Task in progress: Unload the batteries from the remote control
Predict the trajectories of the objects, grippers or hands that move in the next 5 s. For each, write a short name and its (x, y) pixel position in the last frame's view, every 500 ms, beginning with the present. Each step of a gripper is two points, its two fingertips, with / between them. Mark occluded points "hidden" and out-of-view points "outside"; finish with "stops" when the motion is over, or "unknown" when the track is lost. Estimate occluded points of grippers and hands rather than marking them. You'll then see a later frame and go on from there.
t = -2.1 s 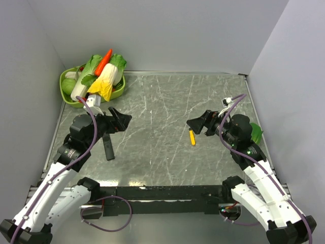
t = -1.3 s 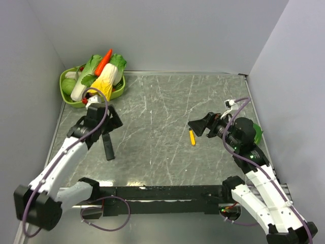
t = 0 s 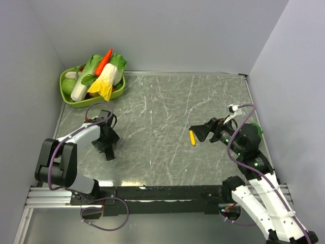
black remote control: (108, 145) (112, 143) (113, 142) (118, 140) (133, 136) (138, 131) (139, 130) (141, 130) (144, 129) (144, 133) (143, 137)
black battery cover: (110, 155) (118, 150) (121, 149) (125, 148) (136, 146) (140, 141) (141, 140) (143, 141) (148, 139) hidden hidden
robot's left gripper: (104, 151)/(115, 143) (113, 149)/(123, 142) (107, 145)/(115, 137) (113, 141)/(117, 137) (131, 132)/(134, 128) (136, 129)/(138, 127) (139, 129)/(140, 128) (140, 129)/(141, 128) (138, 128)/(142, 124) (139, 127)/(145, 121) (142, 127)/(143, 126)
robot's right gripper: (192, 126)/(204, 123) (192, 126)/(204, 123) (192, 127)/(204, 124) (185, 138)/(194, 131) (162, 147)/(170, 141) (139, 147)/(146, 141) (134, 148)/(140, 143) (140, 150)/(142, 147) (147, 144)/(151, 141) (145, 145)/(151, 141) (146, 147)/(152, 143)

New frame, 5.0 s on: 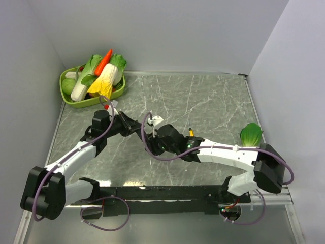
black battery cover: hidden (147, 150) (148, 152) (149, 151) (149, 150) (149, 150) (149, 147) (147, 142) (146, 143) (146, 144) (145, 146)
robot's left gripper: (142, 126)/(143, 125) (144, 129)/(145, 129) (145, 129)/(145, 129) (144, 127)/(144, 127) (144, 126)/(144, 126) (142, 127)/(142, 127) (142, 128)/(142, 128) (135, 125)/(136, 125) (135, 127)/(135, 126) stops
robot's right gripper: (146, 148)/(152, 143) (146, 145)/(157, 136) (147, 149)/(151, 143) (145, 151)/(147, 147) (144, 150)/(145, 149) (145, 149)/(145, 148) (147, 149)/(148, 148) (148, 154)/(152, 152) (142, 146)/(150, 144) (140, 142)/(145, 143) (142, 145)/(142, 145)

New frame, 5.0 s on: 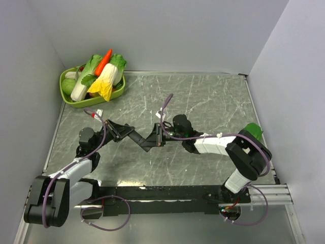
black remote control: (137, 138) (139, 139) (139, 139) (135, 135) (135, 135) (137, 137) (139, 138) (141, 139) (141, 139) (138, 136) (135, 131)
black battery cover: (145, 146) (147, 148) (147, 147) (144, 142) (144, 142) (146, 145) (147, 147) (148, 148) (149, 149) (148, 156) (142, 164)
robot's right gripper: (141, 145)/(142, 145) (143, 146)/(144, 146) (144, 147)/(145, 147) (149, 151)/(151, 151) (145, 147)/(150, 148) (144, 144)/(145, 145) (146, 146)/(147, 146) (148, 147)/(149, 147) (149, 148)/(150, 148) (155, 154)/(155, 154) (157, 150)/(160, 150)

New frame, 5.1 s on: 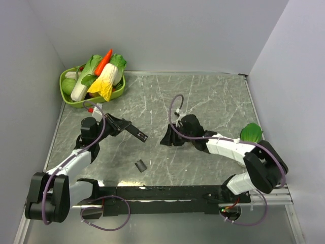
black remote control: (134, 130) (136, 136) (137, 140) (138, 140) (137, 137) (136, 132) (137, 132) (138, 137) stops
yellow-handled screwdriver: hidden (191, 135) (191, 135) (191, 134) (179, 139) (162, 146) hidden hidden hidden hidden hidden
small dark battery: (143, 136) (144, 143) (145, 146) (145, 146) (144, 144) (141, 140) (141, 141) (141, 145) hidden hidden hidden
robot's left gripper: (130, 123)/(130, 122) (134, 130)/(135, 128) (134, 132)/(135, 131) (136, 134)/(136, 132) (136, 122)/(137, 121) (137, 125)/(138, 124) (140, 126)/(141, 126) (141, 131)/(142, 131) stops
robot's right gripper: (161, 142)/(166, 142) (186, 140)/(196, 139) (191, 139)/(199, 139) (193, 140)/(193, 140) (182, 129)/(183, 128) (170, 152)/(171, 150) (165, 158)/(166, 156) (167, 152)/(168, 150) (168, 154)/(168, 152) (166, 152)/(166, 150) (165, 152)/(165, 149)

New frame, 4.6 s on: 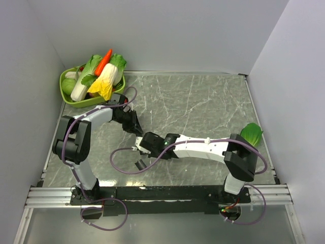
black remote control: (139, 139) (139, 139) (139, 139) (139, 139) (139, 140) (138, 141) (135, 141) (134, 141) (134, 141) stops
robot's right gripper: (165, 152)/(165, 149) (165, 152)/(166, 150) (167, 153)/(167, 151) (166, 155)/(166, 152) (164, 154)/(164, 152) (161, 155)/(162, 153) (159, 156)/(160, 153) (154, 153)/(155, 151) (155, 155)/(156, 153) (155, 151)/(155, 149) (152, 150)/(152, 148)

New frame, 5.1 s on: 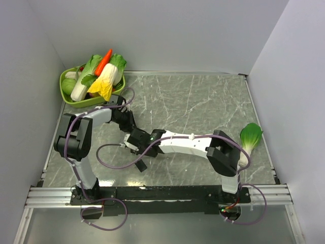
yellow-handled screwdriver: hidden hidden hidden hidden (151, 154) (152, 154) (153, 155) (153, 154) (158, 148) (161, 147) (158, 151)
small dark battery: (134, 148) (134, 151) (134, 150) (135, 150) (136, 152) (137, 150) (138, 151) (145, 129) (144, 111) (137, 106) hidden
robot's right gripper: (153, 151)/(153, 149) (154, 156)/(155, 154) (153, 156)/(154, 154) (150, 158)/(151, 154) (151, 156)/(152, 154) (151, 159)/(151, 157) (153, 158)/(154, 156) (150, 157)/(151, 154) (156, 150)/(157, 148) (162, 148)/(163, 145) (157, 155)/(158, 152)

